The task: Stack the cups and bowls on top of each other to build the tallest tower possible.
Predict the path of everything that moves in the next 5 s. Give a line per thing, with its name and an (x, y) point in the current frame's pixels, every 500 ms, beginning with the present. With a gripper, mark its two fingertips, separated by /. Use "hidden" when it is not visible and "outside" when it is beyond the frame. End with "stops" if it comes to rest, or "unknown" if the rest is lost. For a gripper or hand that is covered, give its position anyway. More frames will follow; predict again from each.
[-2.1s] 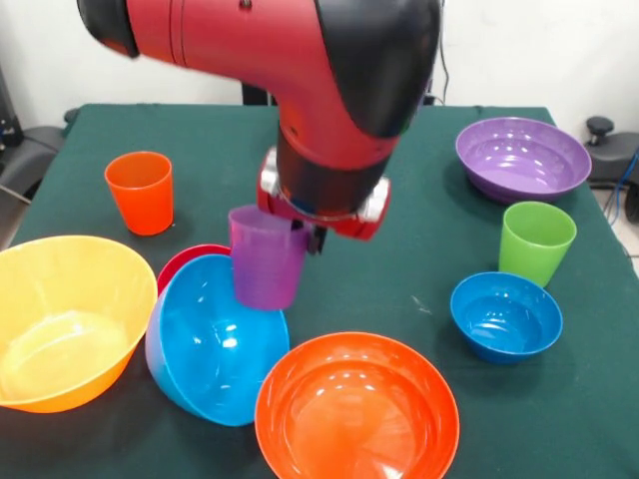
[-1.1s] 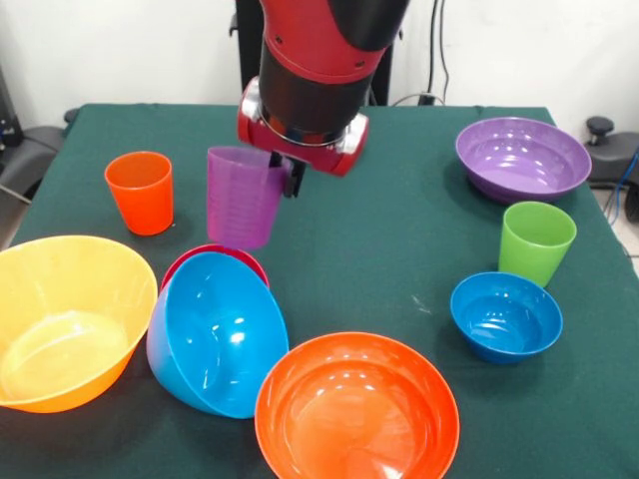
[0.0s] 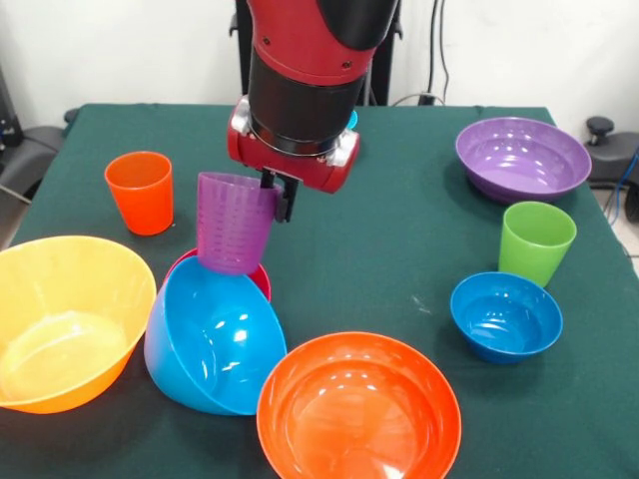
purple cup: (236, 223) (238, 227) (275, 231) (317, 213) (339, 207) (355, 213) stops
gripper: (274, 219)/(274, 219) (274, 223)/(274, 223) (311, 226)/(311, 226) (350, 205)/(350, 205) (370, 199)/(370, 199) (396, 205)/(372, 200) (412, 205)/(379, 199) (420, 191)/(385, 186) (419, 201)/(381, 195) (386, 237)/(346, 229) (340, 286)/(299, 276)

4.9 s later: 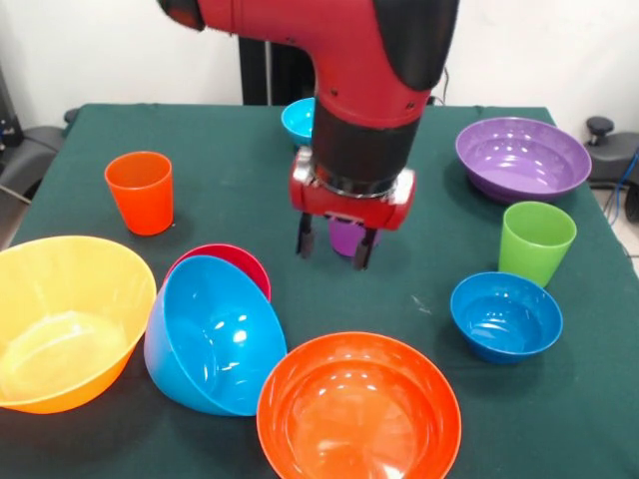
large blue bowl: (215, 336) (215, 336) (215, 336) (215, 336) (215, 336) (215, 336) (215, 336) (215, 336) (215, 336) (220, 326) (217, 316)
large yellow bowl: (50, 324) (50, 324) (50, 324) (50, 324) (50, 324) (50, 324) (50, 324) (50, 324) (49, 324) (43, 324) (36, 319)
gripper: (351, 271)/(310, 261) (308, 323)/(266, 311) (263, 354)/(221, 341) (250, 372)/(208, 358) (254, 349)/(211, 335) (246, 294)/(200, 279) (195, 292)/(148, 274) (166, 331)/(121, 313) (144, 362)/(101, 343) (133, 366)/(95, 348) (123, 361)/(87, 343)

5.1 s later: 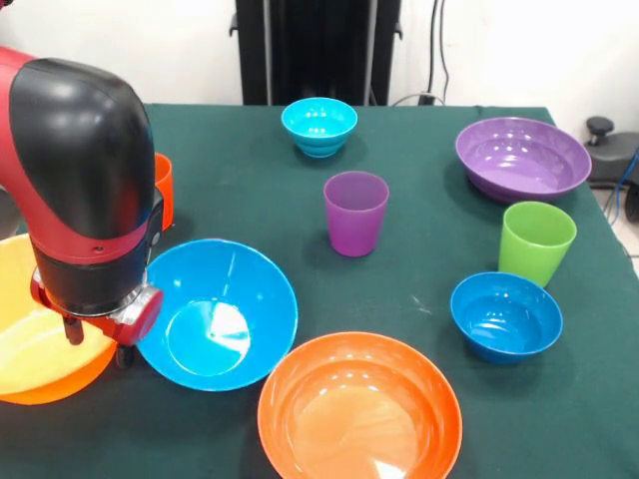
large blue bowl: (216, 314) (208, 318) (213, 321) (205, 334) (205, 335) (205, 335) (205, 335) (205, 335) (203, 336) (196, 339) (187, 353)
shallow orange bowl: (359, 417) (359, 417) (359, 417) (359, 417) (359, 417) (359, 417) (359, 417) (359, 417) (360, 417) (366, 420) (394, 434)
large yellow bowl: (35, 317) (25, 313) (12, 309) (11, 310) (13, 297) (20, 273) (40, 241) (66, 256) (134, 300) (263, 334) (344, 333)
gripper: (121, 362)/(86, 345) (113, 369)/(77, 352) (86, 366)/(80, 363) (87, 369)/(80, 366) (86, 349)/(84, 348) (106, 302)/(106, 302) (132, 267)/(132, 267) (165, 284)/(165, 284) (235, 325)/(235, 325) (368, 359)/(368, 359) (446, 363)/(446, 363)

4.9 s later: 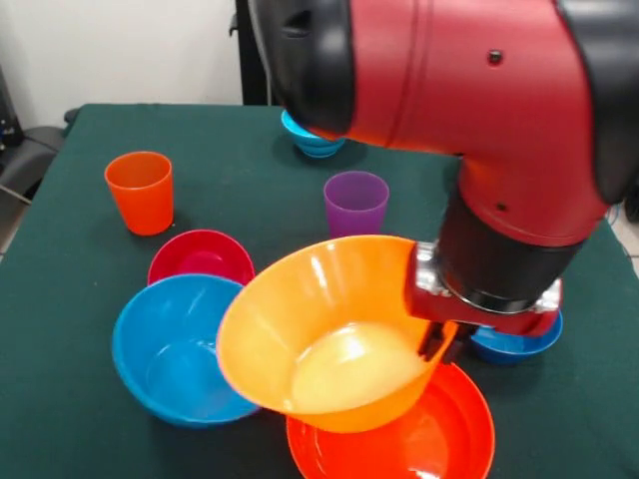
large blue bowl: (195, 350) (171, 358) stops
shallow orange bowl: (390, 431) (408, 437) (421, 433) (430, 432) (424, 441) (416, 441) (416, 439) (426, 438) (435, 443) hidden hidden
large yellow bowl: (336, 332) (360, 337) (364, 345) (371, 348) (377, 346) (385, 349) (416, 368) (451, 398) (458, 411) (425, 411) (388, 407)
gripper: (440, 362)/(440, 362) (458, 373)/(458, 373) (463, 375)/(463, 375) (475, 371)/(475, 371) (477, 380)/(477, 380) (480, 390)/(480, 390) (517, 396)/(517, 396) (557, 403)/(557, 403) (561, 414)/(561, 414) (523, 426)/(523, 426) (485, 431)/(485, 431)

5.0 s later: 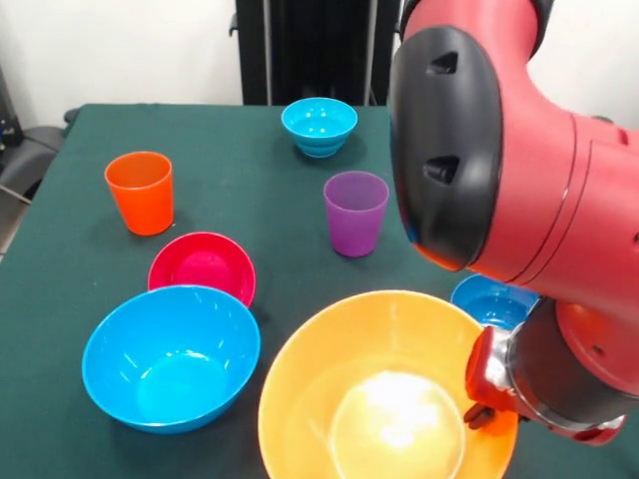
large blue bowl: (171, 358) (171, 358) (171, 358) (164, 357) (159, 355) (159, 355) (156, 354) (151, 352) (140, 351) (135, 351) (134, 351)
small pink-red bowl: (202, 274) (202, 274) (202, 274) (202, 274) (202, 274) (202, 274) (202, 274) (202, 274) (199, 274) (190, 266) (179, 256)
shallow orange bowl: hidden hidden (363, 421) (350, 412) (344, 395) (343, 374) (342, 366) (341, 363) (332, 347) (322, 326) (316, 312)
large yellow bowl: (388, 407) (369, 399) (361, 398) (349, 388) (347, 370) (347, 345) (344, 338) (340, 334) (330, 319) (319, 297) (312, 284)
gripper: (486, 431)/(486, 431) (463, 441)/(463, 441) (456, 446)/(456, 446) (440, 437)/(440, 437) (437, 396)/(437, 396) (431, 371)/(431, 371) (428, 367)/(428, 367) (425, 366)/(425, 366) (413, 353)/(413, 353) (399, 327)/(399, 327) (389, 315)/(389, 315)

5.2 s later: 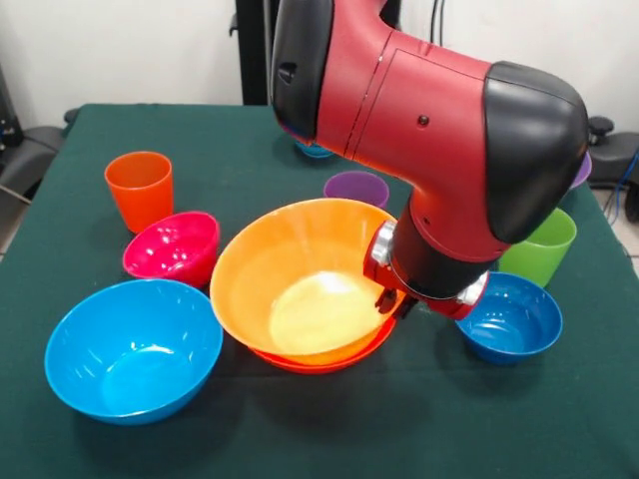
small pink-red bowl: (174, 252) (189, 254) stops
gripper: (389, 316)/(389, 316) (379, 333)/(379, 333) (379, 332)/(379, 332) (379, 333)/(379, 333) (379, 335)/(379, 335) (388, 351)/(350, 335) (384, 362)/(346, 345) (390, 355)/(354, 341) (400, 336)/(362, 322) (435, 350)/(389, 336) (475, 378)/(421, 363)

